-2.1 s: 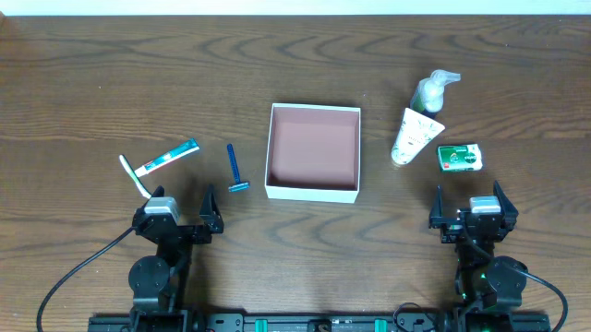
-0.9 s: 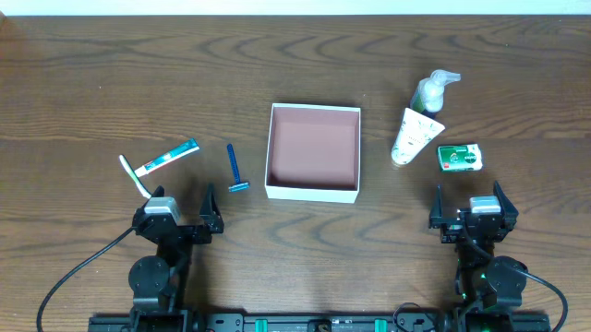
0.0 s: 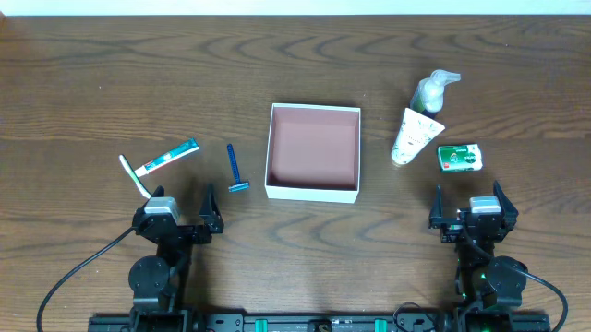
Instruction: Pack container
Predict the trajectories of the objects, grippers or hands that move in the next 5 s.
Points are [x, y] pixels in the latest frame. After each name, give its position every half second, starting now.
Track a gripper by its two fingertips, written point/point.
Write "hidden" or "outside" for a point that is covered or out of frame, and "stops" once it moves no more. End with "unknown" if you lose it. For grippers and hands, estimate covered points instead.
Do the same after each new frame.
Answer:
white lotion tube: [415, 136] [415, 136] [415, 136] [415, 136] [415, 136] [415, 136] [414, 134] [412, 132] [411, 122] [393, 104] [347, 103]
robot's right gripper: [439, 186]/[492, 183] [439, 186]/[492, 183] [430, 187]/[483, 179] [429, 155]/[482, 136] [419, 120]/[457, 107] [425, 120]/[449, 109] [419, 122]/[438, 114] [421, 120]/[422, 120] [427, 116]/[427, 116] [414, 96]/[414, 96] [344, 101]/[344, 101]

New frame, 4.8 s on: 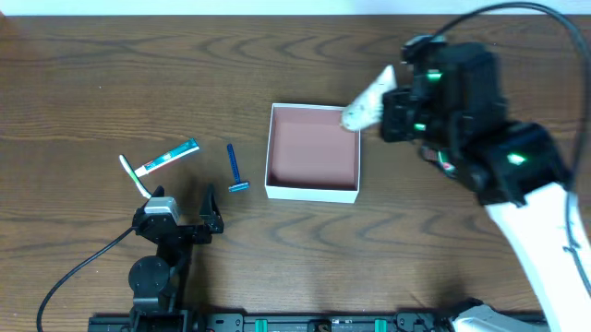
white lotion tube: [371, 101] [319, 106] [296, 103] [287, 103] [283, 105] stops
robot's right gripper: [379, 97]/[379, 97] [322, 101]/[322, 101] [302, 98]/[302, 98] [289, 98]/[296, 98] [262, 95]/[280, 94] [262, 100]/[278, 101] [263, 97]/[284, 93] [260, 96]/[280, 89] [264, 86]/[287, 77] [392, 54]/[426, 52] [424, 79]/[457, 81]

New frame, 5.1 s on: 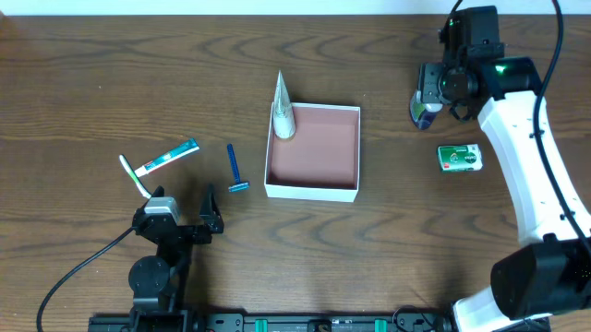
clear pump bottle with blue liquid: [430, 98] [430, 98] [430, 98] [429, 95] [426, 90] stops
robot's right gripper: [424, 84]/[456, 86] [422, 98]/[457, 102] [418, 92]/[451, 93] [420, 88]/[453, 86] [421, 83]/[440, 80] [420, 91]/[442, 88] [423, 73]/[450, 74] [430, 60]/[457, 65] [433, 48]/[460, 60] [425, 57]/[450, 68] [429, 59]/[445, 67]

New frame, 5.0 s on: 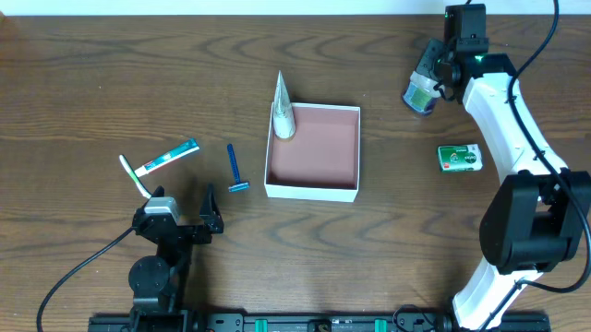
clear pump bottle with blue liquid: [424, 89] [423, 88] [418, 85] [388, 78] [343, 94] [317, 110] [319, 110] [315, 114] [315, 117] [317, 117] [323, 116]
robot's right gripper: [429, 59]/[445, 67] [426, 61]/[437, 65] [421, 56]/[433, 58] [381, 55]/[393, 55] [341, 70]/[354, 70] [309, 85]/[321, 85] [311, 85]/[323, 86] [304, 90]/[315, 90] [293, 85]/[318, 86] [301, 93]/[322, 94] [317, 90]/[333, 92]

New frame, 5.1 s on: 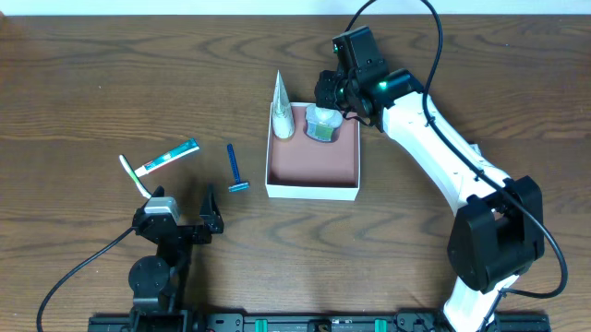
clear pump bottle with blue liquid: [324, 116] [323, 116] [325, 118] [326, 118] [320, 112] [315, 112] [312, 116] stops
robot's right gripper: [317, 90]/[333, 93] [315, 87]/[332, 90] [316, 98]/[335, 101] [319, 98]/[331, 99] [312, 87]/[323, 88] [301, 88]/[316, 89] [301, 87]/[317, 88] [303, 82]/[322, 83] [368, 55]/[401, 65] [452, 115]/[494, 143] [450, 137]/[475, 173]

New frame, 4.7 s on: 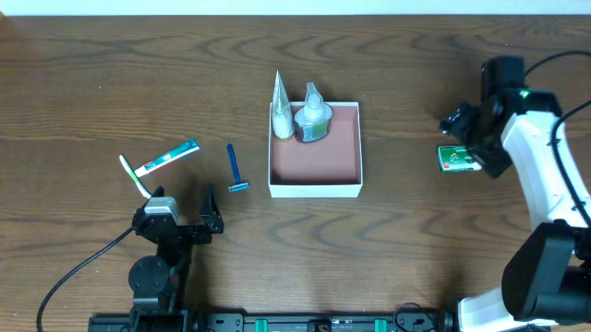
green soap box: [460, 158] [460, 158] [460, 158] [460, 158] [459, 157] [448, 149] [424, 137] stops
robot's right gripper: [452, 132]/[485, 164] [449, 140]/[471, 178] [455, 142]/[472, 181] [460, 138]/[473, 175] [456, 148]/[468, 172] [449, 140]/[462, 154] [419, 120]/[433, 127] [416, 125]/[432, 132] [408, 131]/[430, 135] [416, 129]/[442, 135] [411, 137]/[432, 143]

